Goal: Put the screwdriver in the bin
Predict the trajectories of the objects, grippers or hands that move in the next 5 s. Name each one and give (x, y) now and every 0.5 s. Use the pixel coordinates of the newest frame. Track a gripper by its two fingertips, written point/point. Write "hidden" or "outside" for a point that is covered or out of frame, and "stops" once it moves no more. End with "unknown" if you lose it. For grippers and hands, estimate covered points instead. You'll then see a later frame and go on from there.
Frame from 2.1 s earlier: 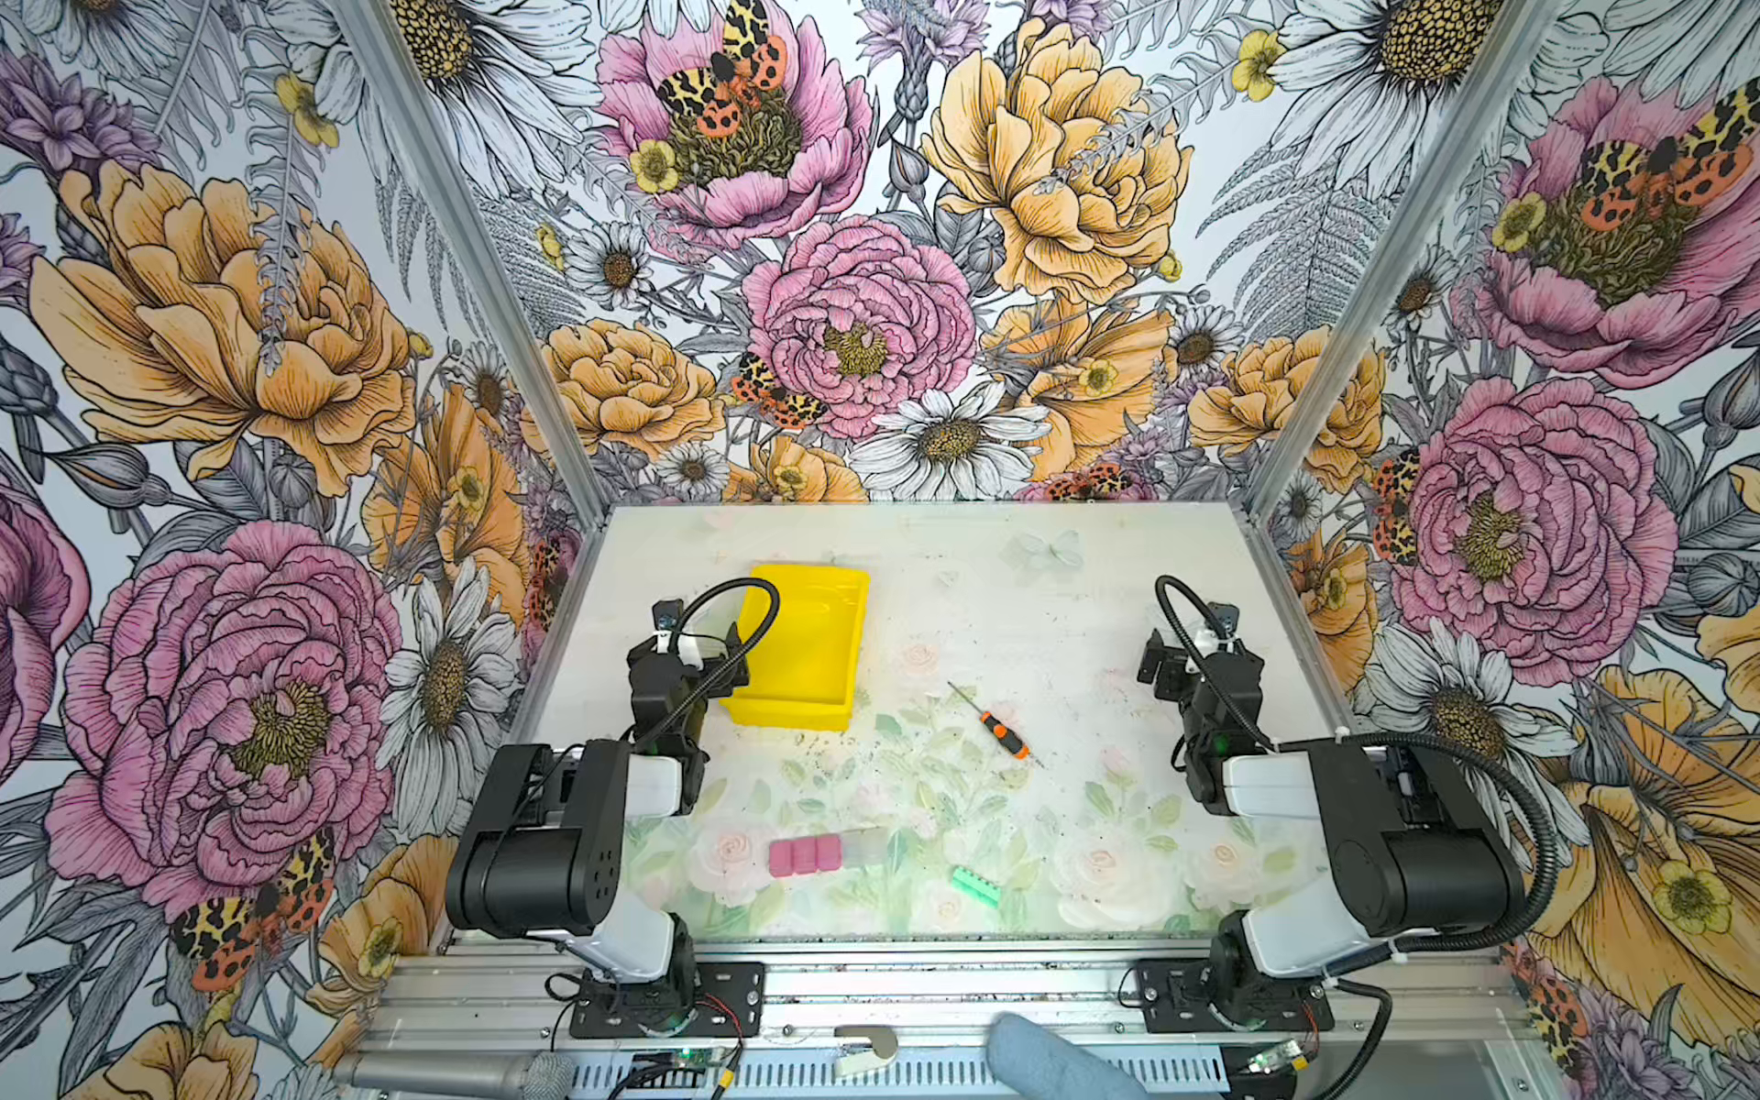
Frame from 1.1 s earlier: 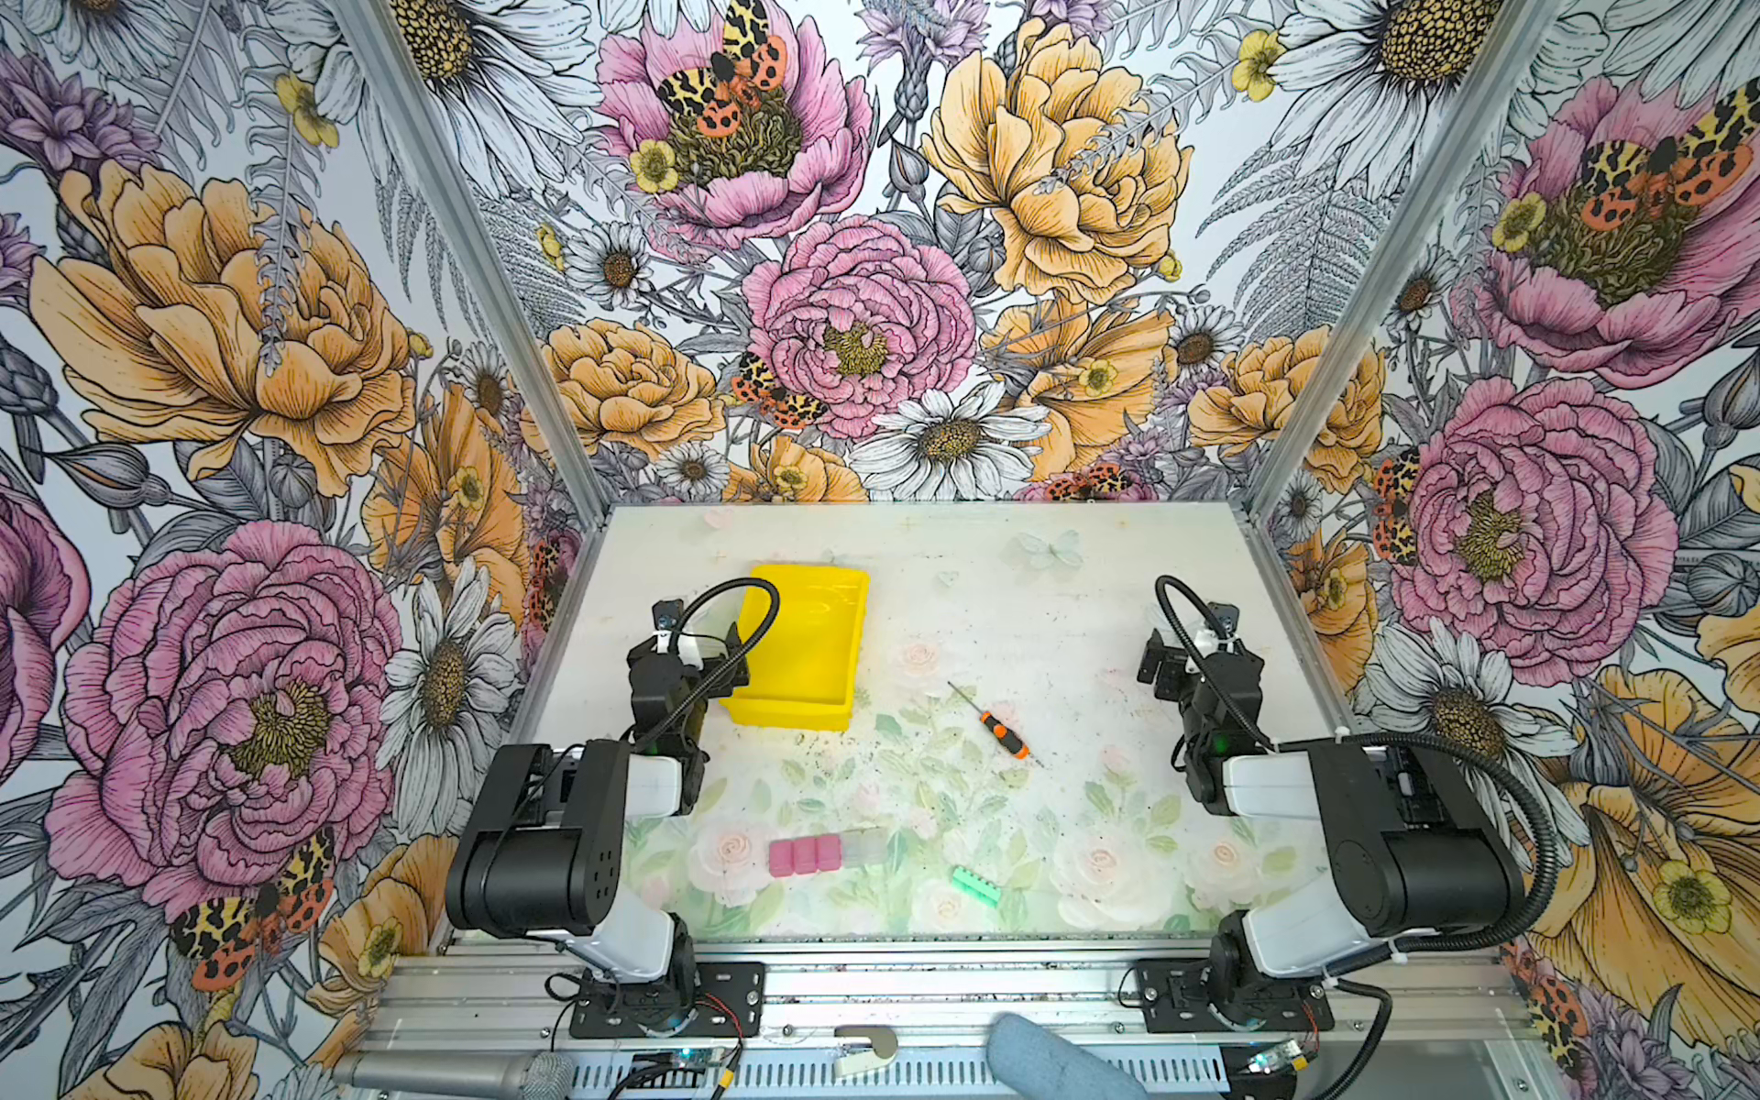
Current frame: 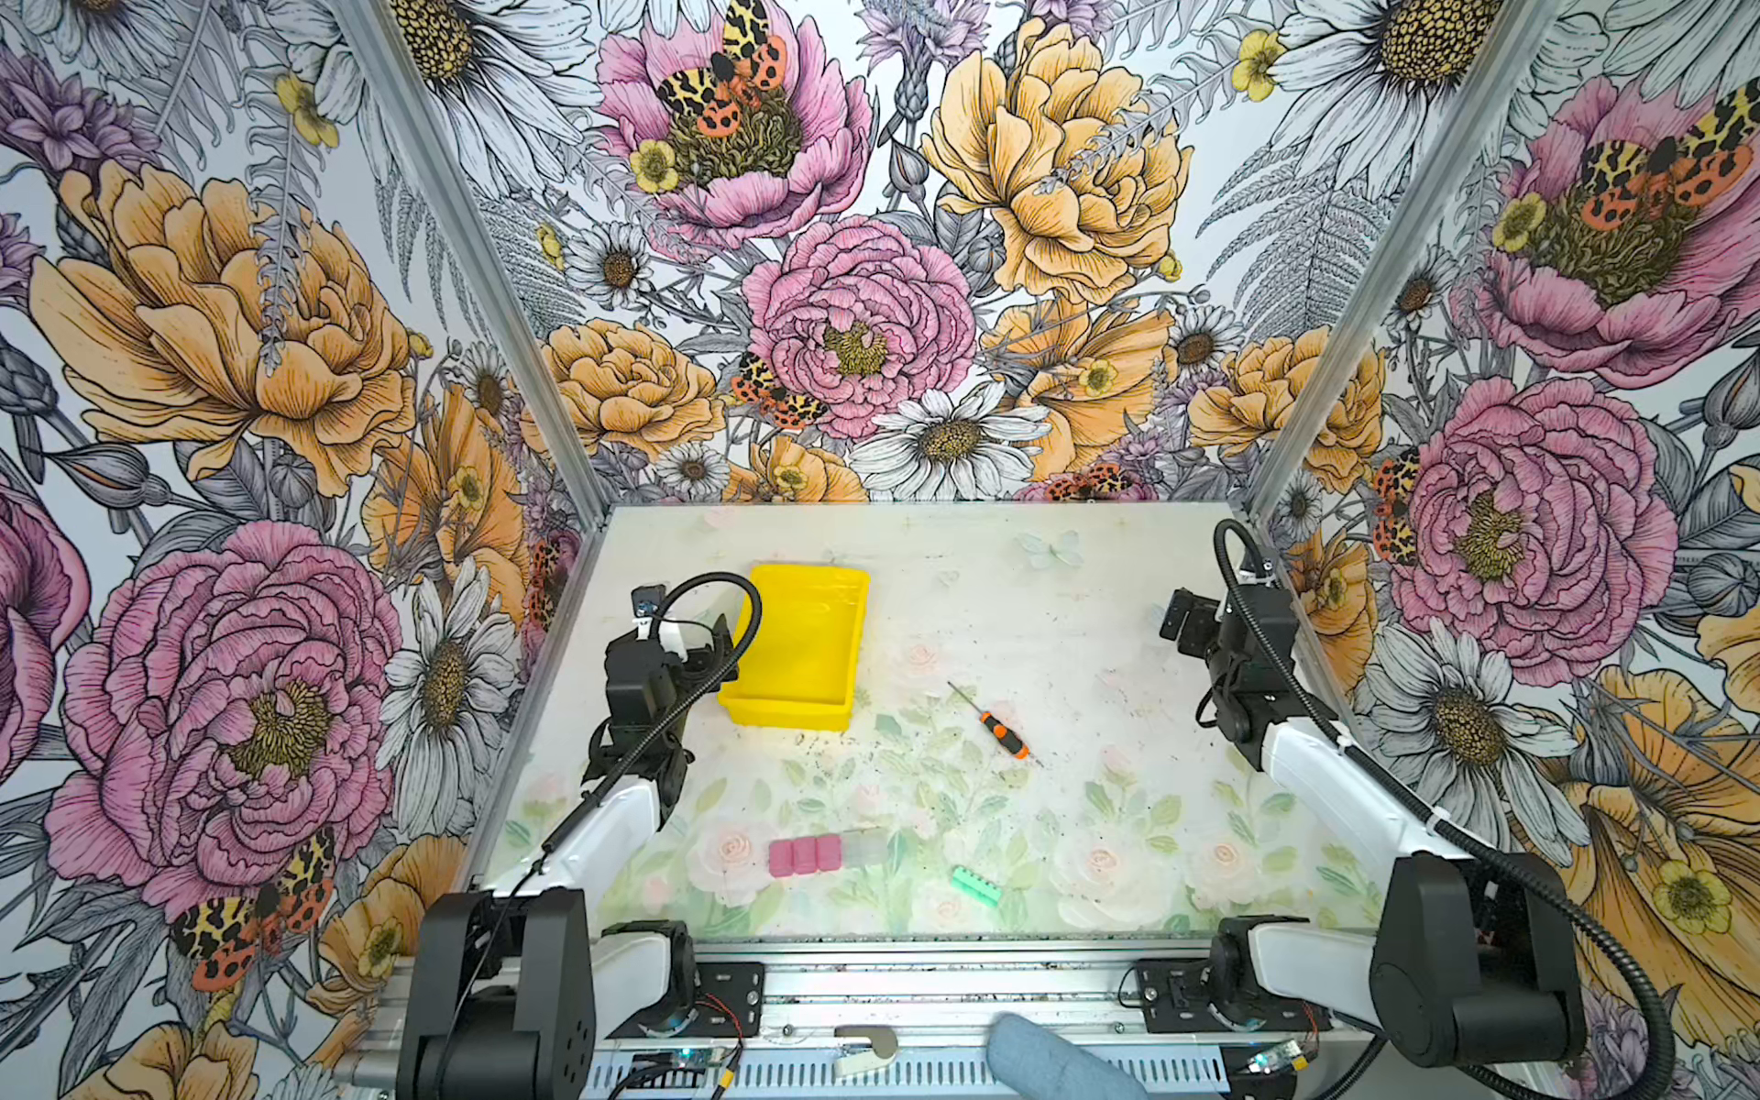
orange and black screwdriver: (995, 726) (995, 726) (995, 726) (995, 726) (995, 726) (995, 726) (996, 724) (998, 705) (981, 656) (924, 612) (867, 610)
left gripper: (687, 627)/(729, 635) (703, 625)/(735, 655) (774, 642)/(796, 667) (803, 659)/(828, 681) (799, 668)/(825, 689) (790, 668)/(818, 687) (786, 668)/(813, 687) (784, 665)/(811, 683) (781, 661)/(808, 676) (769, 653)/(797, 667) (758, 651)/(788, 664)
right gripper: (1166, 621)/(1199, 602) (1145, 643)/(1171, 615) (1080, 672)/(1089, 634) (1022, 709)/(1030, 674) (992, 739)/(1008, 708) (992, 746)/(1011, 722) (996, 742)/(1010, 727) (997, 728)/(1011, 718) (977, 680)/(991, 672) (918, 636)/(932, 628) (862, 635)/(875, 627)

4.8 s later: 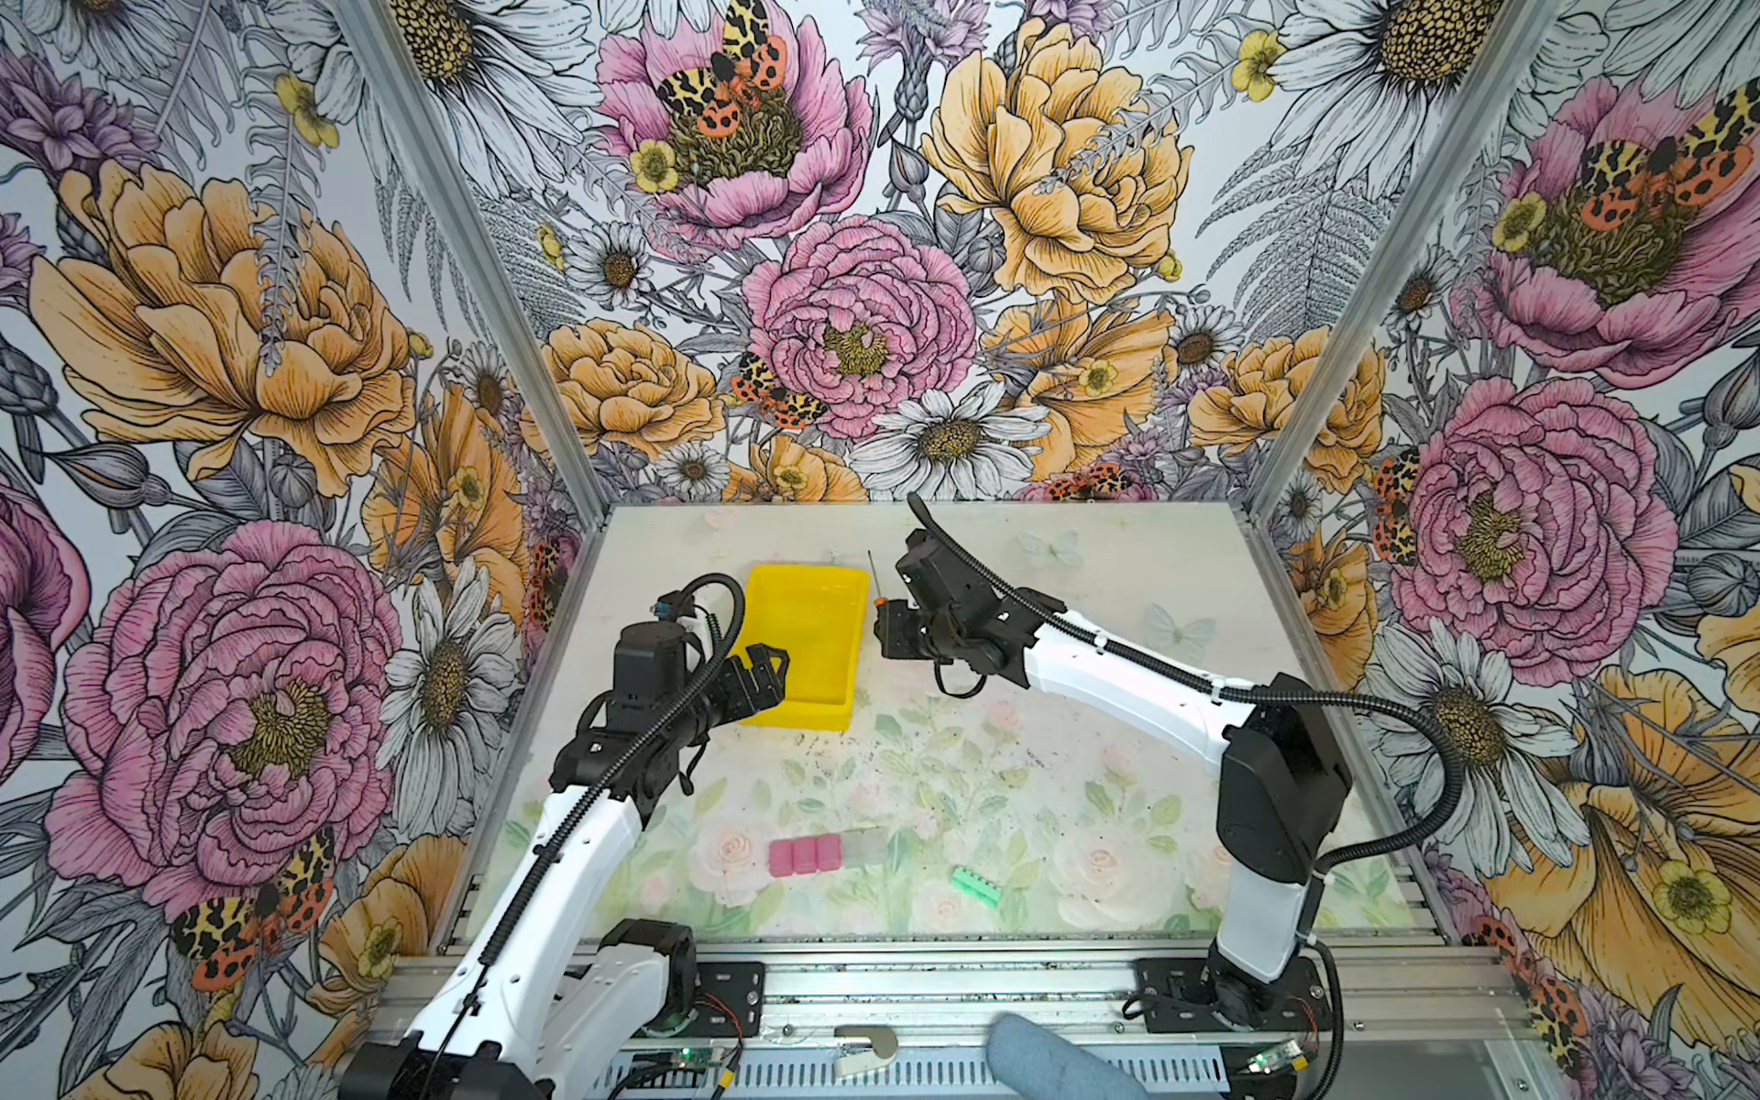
orange and black screwdriver: (883, 608) (836, 615) (813, 621) (802, 621) (796, 626) (795, 648) (790, 659) stops
left gripper: (759, 649)/(789, 663) (756, 654)/(787, 668) (754, 654)/(784, 668) (753, 654)/(784, 668) (753, 654)/(784, 668) (751, 654)/(782, 668) (743, 653)/(773, 667) (733, 652)/(761, 666) (713, 654)/(743, 670) (692, 652)/(726, 667) (687, 650)/(727, 659)
right gripper: (877, 632)/(891, 624) (831, 640)/(845, 632) (807, 643)/(821, 635) (796, 643)/(810, 635) (790, 646)/(804, 637) (787, 655)/(809, 632) (803, 635)/(827, 608) (826, 605)/(848, 578) (1006, 622)/(1026, 591) (1127, 654)/(1153, 625) (1150, 654)/(1186, 641)

